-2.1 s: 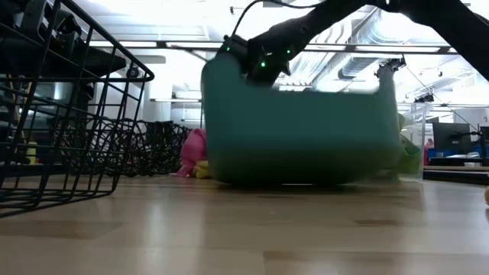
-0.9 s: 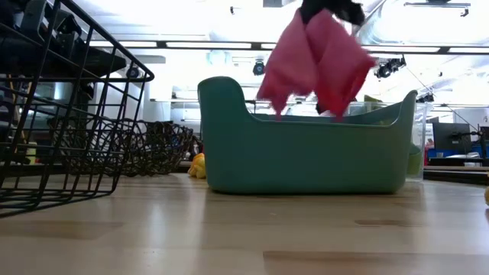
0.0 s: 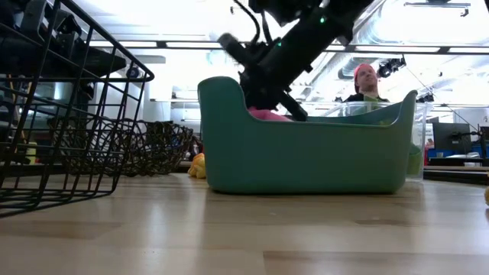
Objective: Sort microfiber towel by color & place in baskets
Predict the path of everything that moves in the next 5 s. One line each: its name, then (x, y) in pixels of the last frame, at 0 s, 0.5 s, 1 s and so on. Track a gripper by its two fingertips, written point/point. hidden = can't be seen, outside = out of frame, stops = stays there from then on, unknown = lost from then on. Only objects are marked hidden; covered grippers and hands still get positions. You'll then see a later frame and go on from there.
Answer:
pink towel: (269, 140) (260, 137) (256, 134) stops
orange towel: hidden hidden hidden hidden hidden hidden hidden (347, 47) (195, 54) (167, 89) (159, 108)
right gripper: (246, 121)/(252, 124) (234, 117)/(249, 120) (251, 112)/(269, 112) (295, 38)/(307, 73) (421, 40)/(458, 53) outside outside outside outside (179, 6)/(183, 10) (179, 31)/(186, 39)

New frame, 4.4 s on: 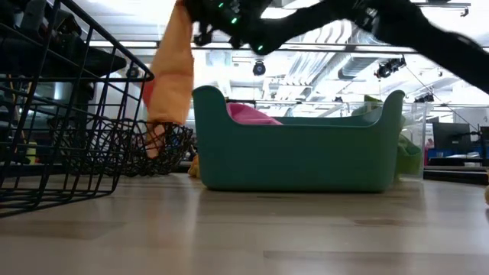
orange towel: (169, 86) (161, 104) (153, 123) (145, 141) stops
orange towel: (222, 163) (222, 163) (222, 163) (222, 163) (222, 163) (222, 163) (222, 132) (224, 92) (225, 52) (172, 25) (140, 73)
right gripper: (179, 2)/(182, 5) (179, 26)/(185, 34) (180, 51)/(189, 63) (180, 76)/(193, 92) (209, 111)/(224, 120) (237, 146)/(255, 149) (237, 109)/(252, 111) (230, 55)/(240, 55) (223, 0)/(228, 0) outside outside

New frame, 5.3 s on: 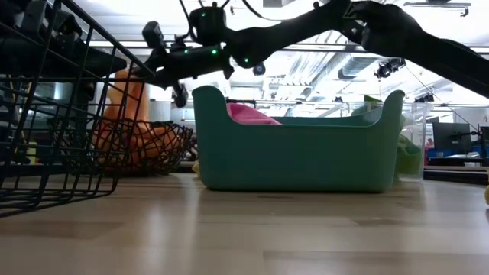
orange towel: (125, 113) (134, 112) (153, 126) stops
right gripper: (130, 72)/(133, 77) (138, 67)/(148, 79) (159, 55)/(170, 70) (235, 50)/(241, 71) (266, 12)/(271, 29) (269, 18)/(271, 36) (269, 18)/(271, 35) (267, 18)/(269, 36) (260, 17)/(261, 37) (208, 79)/(216, 86) (195, 127)/(202, 132)

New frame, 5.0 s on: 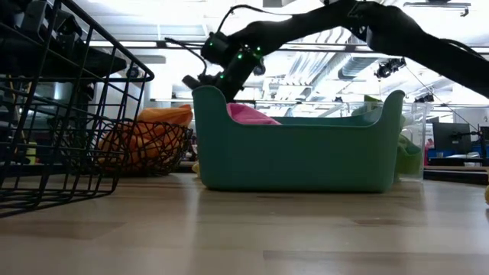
orange towel: (153, 126) (141, 126) (132, 126) (132, 126) stops
orange towel: hidden hidden hidden hidden hidden hidden hidden hidden hidden (179, 76) (168, 86)
right gripper: (195, 127)/(202, 132) (168, 113)/(173, 117) (146, 102)/(149, 105) outside outside outside outside outside outside (167, 0)/(170, 0) (159, 14)/(165, 18)

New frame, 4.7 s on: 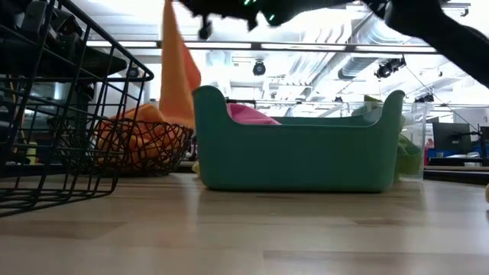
orange towel: (179, 76) (162, 92) (144, 108) (139, 117) stops
yellow towel: (220, 170) (220, 170) (220, 170) (220, 170) (220, 170) (220, 170) (220, 170) (220, 170) (220, 170) hidden (235, 84)
right gripper: (167, 0)/(170, 0) (154, 23)/(162, 31) (142, 45)/(154, 61) (172, 95)/(185, 108) (197, 129)/(207, 136) (183, 128)/(189, 133) (166, 120)/(172, 125) (189, 115)/(204, 125) (213, 121)/(232, 134) (231, 143)/(237, 144) (231, 68)/(237, 69)

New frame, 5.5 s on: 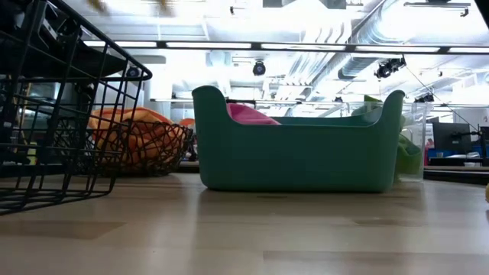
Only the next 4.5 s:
yellow towel: (128, 2) (9, 70) (7, 131) (3, 150) stops

